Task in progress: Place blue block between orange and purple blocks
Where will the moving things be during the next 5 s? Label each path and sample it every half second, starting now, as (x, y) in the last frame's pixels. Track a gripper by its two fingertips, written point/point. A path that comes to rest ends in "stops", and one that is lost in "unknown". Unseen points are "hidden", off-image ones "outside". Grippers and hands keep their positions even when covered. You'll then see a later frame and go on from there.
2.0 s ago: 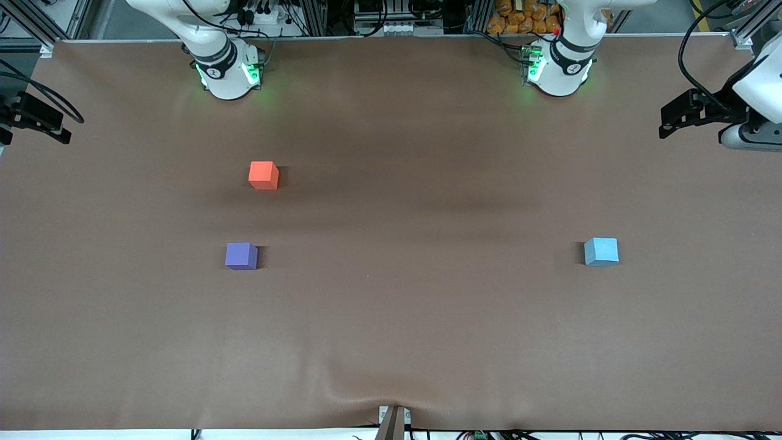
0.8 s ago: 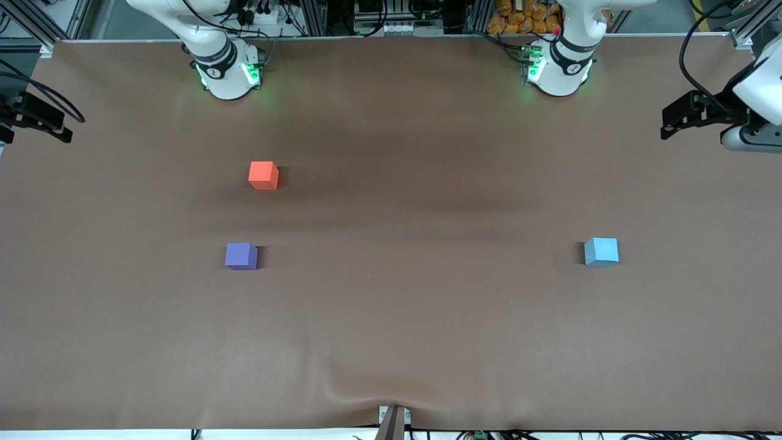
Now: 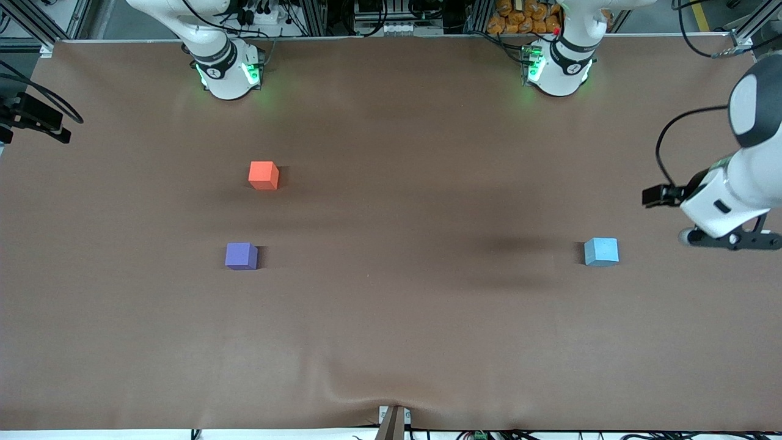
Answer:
light blue block: (601, 252) (601, 252) (601, 252) (601, 252) (601, 252) hidden hidden hidden hidden (381, 203) (381, 203)
robot's left gripper: (650, 203)/(700, 204) (630, 237)/(672, 236) (609, 243)/(644, 242) (594, 248)/(627, 248) (585, 252)/(615, 254) (591, 259)/(610, 261) (510, 231)/(531, 230) (408, 208)/(428, 207) (372, 203)/(390, 203) (361, 202)/(392, 202) (392, 201)/(430, 196)

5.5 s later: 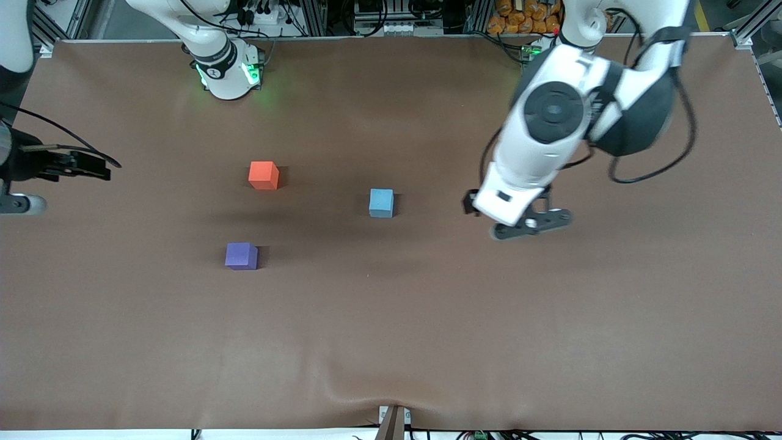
light blue block: (381, 203) (381, 203) (381, 203) (381, 203) (381, 203) (378, 204) (346, 211) (257, 215) (237, 214) (247, 214) (249, 213)
robot's left gripper: (479, 211)/(522, 202) (584, 197)/(633, 190) (659, 153)/(713, 156) (684, 127)/(741, 132) (675, 127)/(731, 129) (669, 144)/(722, 147) (668, 150)/(721, 153) stops
robot's right gripper: (59, 176)/(107, 175) (142, 186)/(182, 184) (248, 202)/(286, 205) (342, 199)/(375, 205) (361, 201)/(392, 206) (370, 200)/(396, 202) (340, 208)/(359, 209) (238, 214)/(257, 214) (225, 213)/(241, 213) (237, 213)/(253, 212) (241, 213)/(257, 212)

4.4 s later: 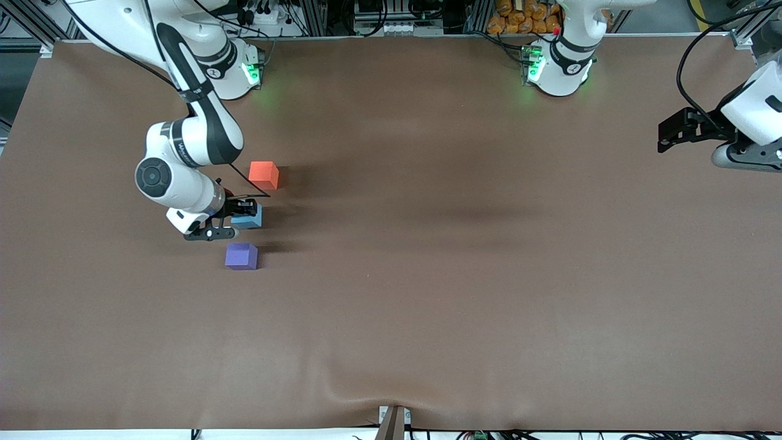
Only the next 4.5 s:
robot's right gripper: (235, 214)/(251, 213) (239, 212)/(255, 211) (243, 212)/(259, 211) (230, 213)/(261, 211) (186, 226)/(224, 222) (89, 215)/(134, 211) (34, 165)/(83, 164) (38, 146)/(87, 146) (18, 144)/(74, 147) (23, 134)/(78, 137)

